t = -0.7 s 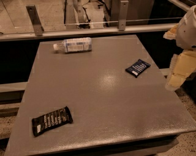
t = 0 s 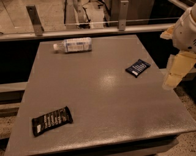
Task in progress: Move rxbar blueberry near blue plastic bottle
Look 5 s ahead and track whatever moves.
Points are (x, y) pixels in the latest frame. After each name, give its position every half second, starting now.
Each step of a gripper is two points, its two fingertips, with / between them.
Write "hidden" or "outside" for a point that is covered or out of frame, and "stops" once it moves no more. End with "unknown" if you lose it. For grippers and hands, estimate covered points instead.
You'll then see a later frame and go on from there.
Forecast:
dark blue snack bar: (138, 68) (138, 68) (138, 68) (138, 68) (138, 68) (138, 68) (138, 68) (136, 69) (132, 71) (130, 71) (129, 68)
robot gripper: (167, 87)/(161, 36) (159, 83)/(156, 38) (153, 81)/(152, 41) (147, 80)/(148, 45) (142, 82)/(146, 50) (139, 83)/(144, 54) (138, 83)/(144, 56) (135, 79)/(139, 60) (133, 76)/(136, 64) (132, 72)/(134, 64) (131, 64)/(131, 60)

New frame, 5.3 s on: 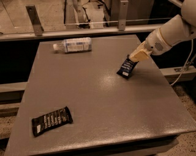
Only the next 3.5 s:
dark blue snack bar: (128, 67) (117, 61) (107, 56) (98, 52) (94, 51) (91, 52) (92, 55) (92, 55)
robot gripper: (131, 59)/(130, 57) (119, 54)/(118, 51) (108, 49)/(107, 46) (99, 45)/(98, 42) (95, 43)/(94, 41) (91, 44)/(92, 37) (94, 47)/(101, 27) (98, 48)/(109, 20)

